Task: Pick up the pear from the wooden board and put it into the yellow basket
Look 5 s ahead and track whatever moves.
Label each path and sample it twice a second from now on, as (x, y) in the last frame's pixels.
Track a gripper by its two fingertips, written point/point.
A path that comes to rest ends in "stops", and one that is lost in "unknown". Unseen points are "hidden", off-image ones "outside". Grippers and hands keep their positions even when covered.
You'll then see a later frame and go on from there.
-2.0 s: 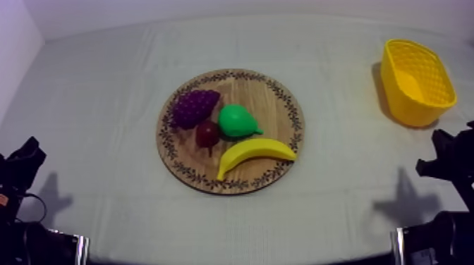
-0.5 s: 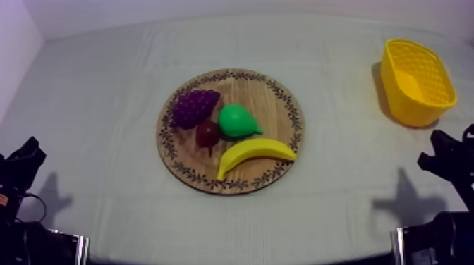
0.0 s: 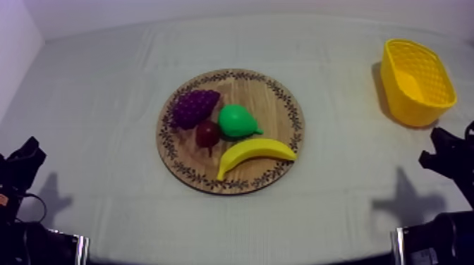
green pear: (238, 121) (238, 121) (238, 121) (238, 121) (238, 121) (238, 121) (238, 121) (238, 121) (237, 122) (242, 119) (247, 98)
robot's right gripper: (435, 135)/(436, 135) (441, 104)/(441, 103) (411, 53)/(411, 53) (336, 49)/(341, 44) (308, 73)/(324, 49) (293, 97)/(308, 58) (255, 111)/(271, 75) (240, 135)/(253, 100) (234, 136)/(247, 105) (235, 135)/(246, 110) (260, 68)/(278, 46)

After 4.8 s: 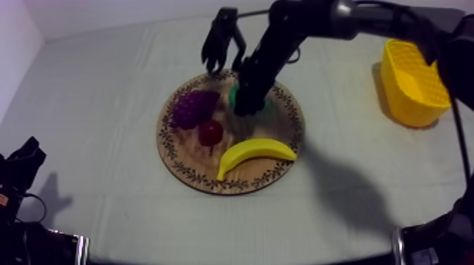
green pear: (247, 98) hidden (425, 39) (422, 70) (417, 84) stops
robot's right gripper: (243, 114)/(257, 90) outside (411, 17)/(439, 21) (403, 71)/(430, 76) (403, 77)/(431, 82) (401, 75)/(435, 81) (417, 69)/(424, 70) (439, 77)/(439, 77) (452, 121)/(453, 121) (444, 138)/(450, 138) (441, 138)/(442, 138)

